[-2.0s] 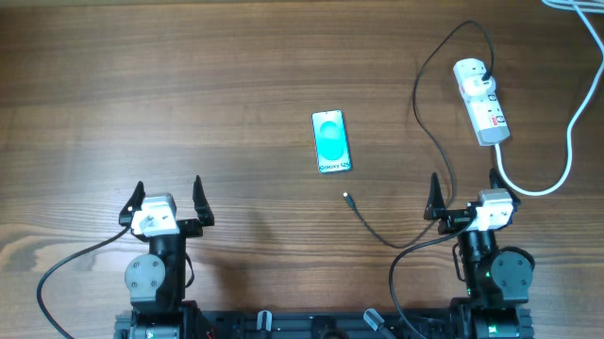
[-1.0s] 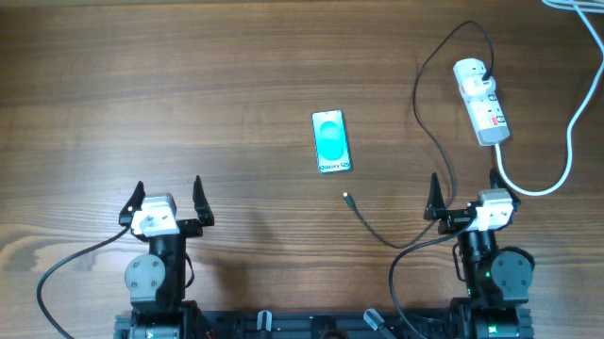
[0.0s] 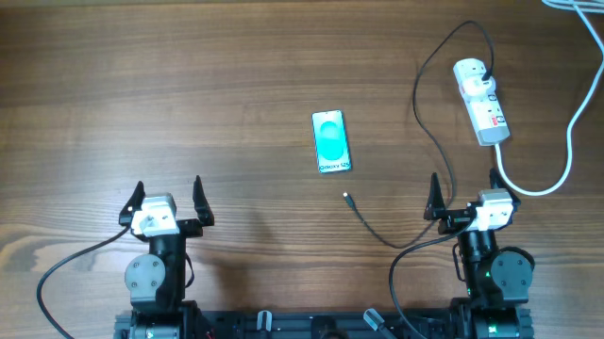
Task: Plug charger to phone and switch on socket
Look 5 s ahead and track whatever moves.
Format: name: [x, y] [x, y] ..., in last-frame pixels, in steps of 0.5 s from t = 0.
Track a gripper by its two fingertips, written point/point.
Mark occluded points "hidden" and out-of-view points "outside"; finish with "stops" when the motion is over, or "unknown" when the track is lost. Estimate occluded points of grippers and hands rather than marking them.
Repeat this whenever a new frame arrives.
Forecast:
robot's left gripper: [144, 183]/[196, 178] [176, 174]/[225, 183] [202, 199]/[253, 250] [183, 129]/[230, 164] [248, 114]/[285, 109] [290, 119]/[341, 117] [304, 122]/[352, 109] [313, 146]/[356, 135] [314, 139]/[358, 132] [317, 143]/[359, 137] [313, 144]/[354, 138]

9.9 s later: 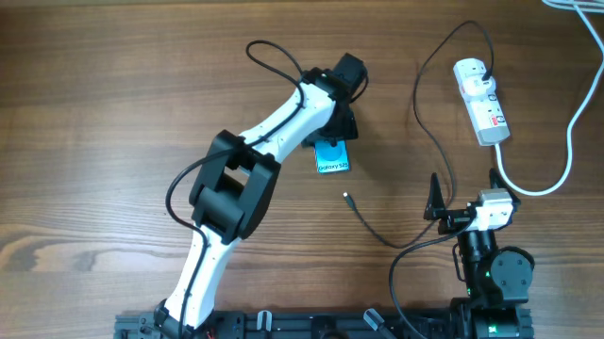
smartphone with turquoise screen: [329, 142] [328, 143] [327, 144] [326, 144] [325, 143] [325, 143] [325, 146] [320, 134] [314, 117] [308, 101] [297, 89]
robot's left gripper: [316, 142]/[346, 137] [310, 145]/[349, 139] [309, 148]/[349, 144] [308, 149]/[346, 145] [312, 148]/[341, 145] [313, 147]/[340, 145] [312, 150]/[340, 148] [317, 149]/[345, 143] [311, 135]/[335, 120] [303, 112]/[315, 86] [289, 92]/[291, 61]
robot's right gripper: [435, 175]/[489, 170] [435, 175]/[489, 170] [435, 175]/[489, 170] [435, 175]/[489, 170] [435, 175]/[489, 170] [435, 175]/[489, 170] [435, 175]/[489, 170] [435, 175]/[489, 170] [435, 175]/[489, 170] [435, 175]/[489, 170] [421, 177]/[469, 163]

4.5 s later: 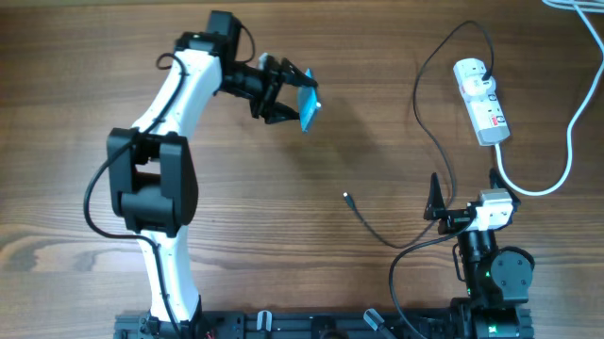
smartphone with turquoise screen: [308, 101] [297, 89] [286, 77] [290, 78] [299, 85] [299, 86] hidden hidden hidden hidden hidden
robot's left gripper: [303, 112]/[315, 86] [289, 92]/[291, 61] [284, 87]/[283, 55] [285, 92]/[287, 60] [298, 100]/[303, 69] stops
robot's right gripper: [435, 175]/[489, 170] [421, 177]/[469, 163] [438, 190]/[444, 168] [405, 148]/[441, 140] [312, 137]/[346, 131] [301, 113]/[354, 111] [278, 97]/[325, 96] [283, 93]/[321, 95] [283, 92]/[316, 93] [285, 90]/[314, 92] [282, 88]/[306, 89]

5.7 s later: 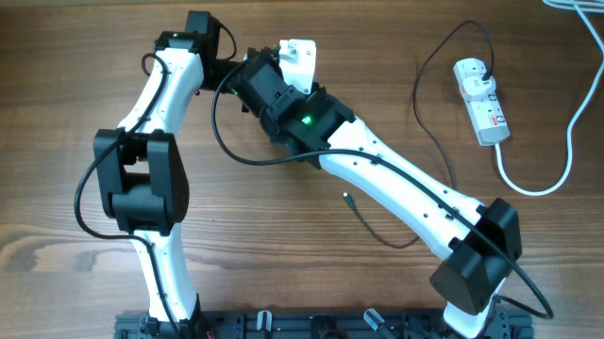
robot's left gripper: [298, 102]/[303, 70] [298, 102]/[303, 70] [297, 102]/[301, 69] [297, 101]/[302, 64] [295, 103]/[300, 54] [294, 94]/[295, 55] [294, 87]/[295, 58] [296, 85]/[296, 61] [296, 83]/[297, 64] [296, 81]/[297, 66] [297, 78]/[297, 69]
robot's right gripper: [286, 88]/[303, 88] [290, 88]/[301, 88] [297, 87]/[299, 87] [298, 84]/[300, 84] [308, 74]/[309, 75] [304, 79]/[304, 81] [299, 75]/[300, 76] [301, 74]/[302, 76] [304, 75]/[304, 77] [299, 77]/[300, 80] [300, 78]/[300, 81]

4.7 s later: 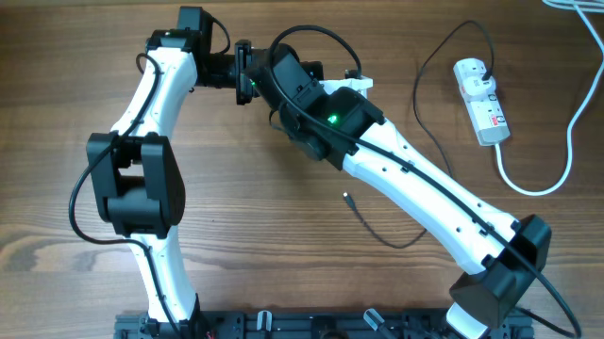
smartphone with turquoise screen: hidden hidden hidden hidden [280, 105] [253, 113] [225, 120] [213, 123] stops
robot's left gripper: [296, 80]/[297, 67] [297, 75]/[297, 73] [297, 75]/[297, 74] [285, 81]/[285, 80] [282, 106]/[282, 105] [251, 109]/[252, 109] [215, 124]/[216, 124] [209, 126]/[210, 126] stops
robot's right gripper: [300, 78]/[300, 82] [300, 75]/[301, 81] [297, 61]/[304, 99] [311, 55]/[360, 89] [354, 123]/[412, 122] [348, 170]/[396, 164] [341, 203]/[385, 194] [339, 215]/[373, 197] [354, 213]/[368, 205] [353, 208]/[360, 204] [355, 209]/[361, 206]

